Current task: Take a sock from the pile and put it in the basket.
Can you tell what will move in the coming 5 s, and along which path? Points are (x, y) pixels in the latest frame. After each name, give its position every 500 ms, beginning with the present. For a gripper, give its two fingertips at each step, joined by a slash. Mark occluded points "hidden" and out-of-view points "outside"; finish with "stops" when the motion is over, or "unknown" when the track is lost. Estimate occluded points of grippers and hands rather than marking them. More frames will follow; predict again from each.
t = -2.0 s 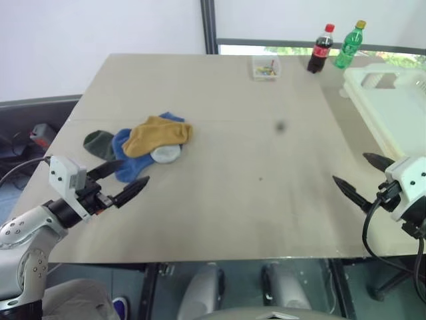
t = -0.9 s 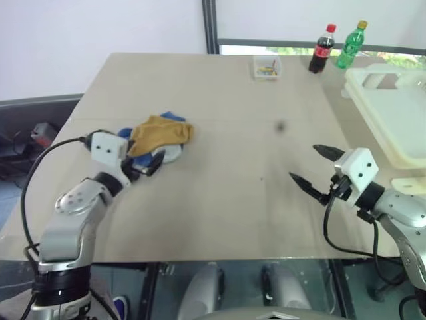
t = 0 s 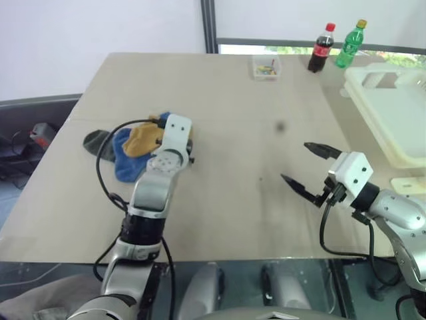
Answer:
mustard yellow sock: (156, 137) (156, 137) (190, 147) (248, 165) (263, 170) (265, 170) (251, 165) (184, 143) (248, 188) (271, 183) (277, 183)
left gripper: (169, 133)/(190, 139) (176, 135)/(182, 137) (214, 145)/(217, 147) (275, 161)/(276, 165) (249, 147)/(261, 157) (235, 161)/(246, 171) (230, 160)/(231, 163) (187, 132)/(189, 135) (266, 178)/(269, 182) (277, 162)/(287, 170) (256, 173)/(262, 182)
right gripper: (304, 143)/(280, 174) (305, 143)/(282, 174) (313, 145)/(288, 174) (324, 149)/(298, 175) (325, 151)/(298, 171) (307, 164)/(296, 174) (303, 170)/(298, 175) (322, 168)/(306, 181) (330, 170)/(312, 182) (324, 174)/(306, 185) (310, 177)/(298, 185)

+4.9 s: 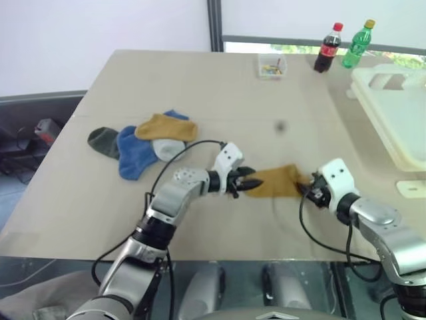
mustard yellow sock: (277, 183) (277, 186) (276, 189) (275, 192) stops
mustard yellow sock: (166, 129) (166, 129) (166, 129) (166, 129) (166, 129) (166, 129) (177, 129) (171, 129) (160, 130) (153, 130) (187, 129)
blue sock: (134, 154) (134, 154) (134, 154) (134, 154) (134, 154) (134, 154) (135, 153) (132, 153) (126, 155) (122, 155) (122, 155)
dark green sock: (106, 145) (106, 145) (106, 145) (106, 145) (106, 145) (106, 145) (109, 144) (106, 145) (98, 149) (91, 154) (90, 155)
light grey sock: (166, 142) (166, 142) (166, 142) (166, 142) (166, 142) (166, 142) (177, 142) (182, 143) (178, 143) (171, 141) (170, 140)
blue sock: (170, 128) (170, 128) (170, 128) (170, 128) (170, 128) (170, 128) hidden (192, 134) (188, 135) (183, 133) (182, 133)
left gripper: (256, 171)/(264, 181) (256, 183)/(258, 185) (231, 165)/(239, 170) (207, 148)/(221, 154) (187, 134)/(206, 141) (190, 135)/(194, 137) (199, 137)/(203, 139) (186, 133)/(192, 135) (173, 129)/(179, 131) (166, 126)/(171, 127) (206, 133)/(211, 135)
right gripper: (311, 175)/(297, 184) (306, 185)/(304, 187) (304, 173)/(296, 182) (302, 161)/(289, 177) (300, 149)/(282, 171) (303, 144)/(284, 167) (304, 140)/(286, 163) (306, 138)/(287, 160) stops

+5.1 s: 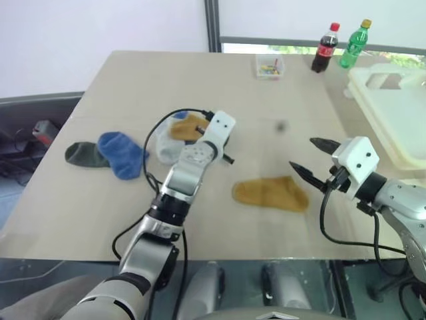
mustard yellow sock: (196, 129) (262, 140) (260, 144) (263, 141) (262, 141) (221, 115) (273, 158) (274, 159) (275, 159) (278, 155) (277, 181)
left gripper: (217, 135)/(221, 137) (289, 147)/(290, 149) (237, 123)/(253, 131) (236, 137)/(237, 141) (237, 135)/(238, 138) (211, 98)/(212, 100) (288, 170)/(290, 173) (266, 129)/(276, 137) (252, 147)/(262, 155) (254, 148)/(256, 151) (248, 177)/(249, 180)
right gripper: (310, 139)/(289, 161) (317, 145)/(297, 167) (317, 138)/(298, 156) (290, 152)/(287, 155) (290, 153)/(286, 156) (310, 151)/(295, 164) (335, 154)/(315, 166) (332, 144)/(311, 153) (307, 159)/(297, 164) (304, 151)/(301, 154) (309, 177)/(306, 180)

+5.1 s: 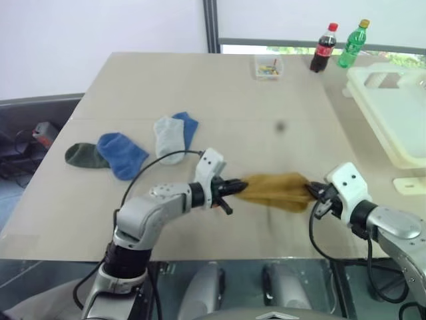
mustard yellow sock: (274, 195) (274, 195) (270, 194) (270, 194) (270, 194) (272, 194) (282, 196) (291, 198) (302, 197) (297, 195) (298, 196)
mustard yellow sock: (276, 187) (273, 189) (270, 187) (270, 191) (270, 191) (272, 191) (282, 192) (291, 196) (302, 195) (297, 194) (298, 195)
blue sock: (122, 155) (122, 155) (122, 155) (122, 155) (122, 155) (122, 155) (122, 155) (123, 155) (130, 153) (127, 155) (127, 155)
dark green sock: (90, 155) (90, 155) (90, 155) (90, 155) (90, 155) (90, 155) (90, 155) (91, 154) (99, 152) (95, 154) (95, 154)
left gripper: (246, 183)/(248, 185) (244, 182)/(245, 185) (239, 172)/(243, 177) (236, 171)/(251, 186) (229, 168)/(244, 181) (244, 178)/(258, 190) (274, 186)/(281, 193) (307, 194)/(309, 196) (322, 195)/(324, 198) (288, 156)/(299, 180) (263, 165)/(266, 195)
right gripper: (310, 183)/(307, 185) (305, 191)/(302, 193) (303, 189)/(297, 194) (307, 189)/(294, 199) (294, 185)/(292, 188) (291, 194)/(289, 197) (296, 199)/(294, 202) (305, 203)/(302, 206) (330, 209)/(323, 215) (331, 167)/(306, 183) (311, 184)/(292, 199)

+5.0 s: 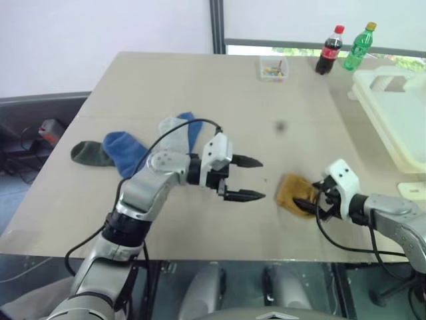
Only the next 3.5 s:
mustard yellow sock: (298, 196) (288, 195) (280, 192) (300, 164) (391, 90) (405, 119) (407, 120) (399, 118)
mustard yellow sock: (298, 195) (288, 194) (280, 191) (300, 163) (391, 89) (405, 118) (407, 119) (399, 117)
blue sock: (127, 155) (120, 158) (114, 162) (118, 159) (125, 155) (120, 157) stops
dark green sock: (95, 154) (88, 159) (80, 163) (85, 160) (93, 154) (87, 157) stops
light grey sock: (174, 140) (168, 142) (162, 144) (166, 143) (172, 140) (168, 141) (170, 140) hidden
blue sock: (186, 133) (180, 135) (174, 137) (178, 135) (185, 132) (181, 133) stops
left gripper: (263, 165)/(266, 195) (257, 171)/(262, 201) (253, 172)/(260, 200) (262, 154)/(273, 181) (300, 105)/(322, 130) (295, 98)/(318, 120) (264, 106)/(284, 125) (205, 119)/(223, 133)
right gripper: (311, 184)/(292, 199) (301, 182)/(283, 197) (288, 183)/(274, 194) (297, 165)/(295, 167) (389, 91)/(387, 94) (402, 115)/(399, 120) (402, 123)/(394, 136) (364, 167)/(333, 183)

